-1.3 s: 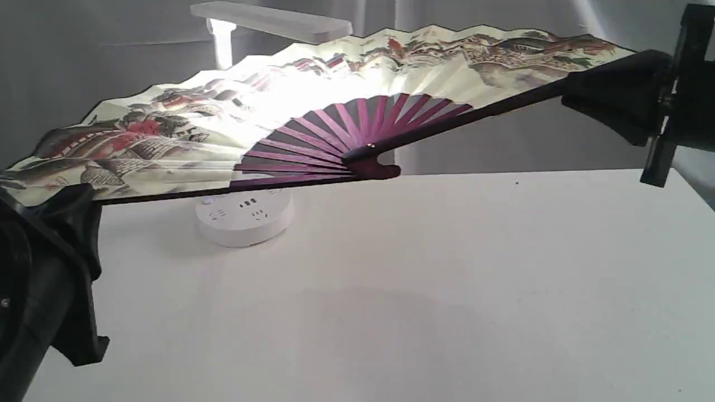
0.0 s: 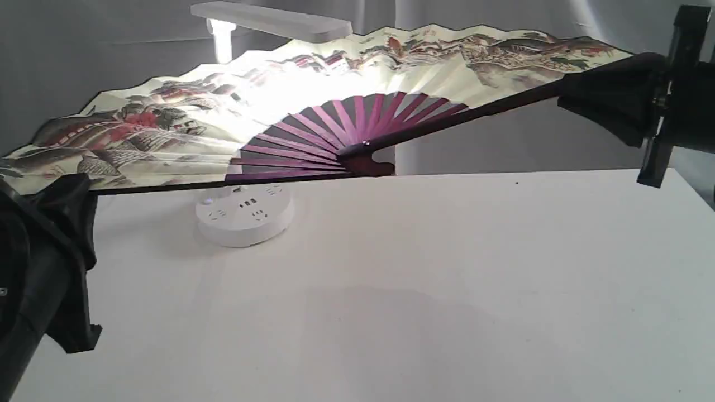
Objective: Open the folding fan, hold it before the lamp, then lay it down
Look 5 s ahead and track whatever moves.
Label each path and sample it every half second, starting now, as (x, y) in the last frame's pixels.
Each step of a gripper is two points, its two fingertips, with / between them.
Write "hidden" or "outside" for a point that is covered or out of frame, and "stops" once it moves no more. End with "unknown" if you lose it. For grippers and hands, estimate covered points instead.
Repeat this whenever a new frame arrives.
painted folding fan: (315, 109) (326, 141) (337, 172) (349, 203) (342, 237) (351, 269) (383, 290) (413, 297) stops
robot's left gripper: (75, 188)/(73, 185) (79, 187)/(77, 184) (106, 222)/(105, 219) (156, 276)/(156, 274) (184, 291)/(183, 289) (196, 321)/(195, 319) (237, 335)/(238, 332) (280, 346)/(284, 334) (258, 356)/(292, 315) (264, 313)/(274, 301) (292, 348)/(294, 345)
robot's right gripper: (562, 88)/(562, 94) (562, 90)/(562, 96) (563, 125)/(563, 131) (571, 164)/(573, 170) (576, 203)/(585, 217) (581, 213)/(602, 241) (571, 214)/(589, 242) (556, 226)/(578, 251) (558, 255)/(574, 269) (553, 266)/(565, 275) (545, 271)/(558, 276)

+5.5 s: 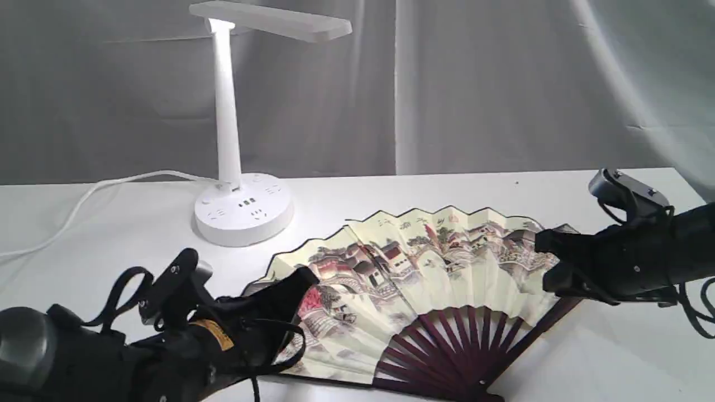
robot's left gripper: (295, 326)/(298, 323) (220, 307)/(224, 305) (60, 351)/(65, 351) (70, 377)/(75, 377) (53, 333)/(58, 333) outside outside outside outside outside outside
robot's right gripper: (542, 283)/(553, 287) (589, 285)/(589, 285) (673, 314)/(673, 314) (699, 347)/(699, 347) outside outside outside outside outside outside outside

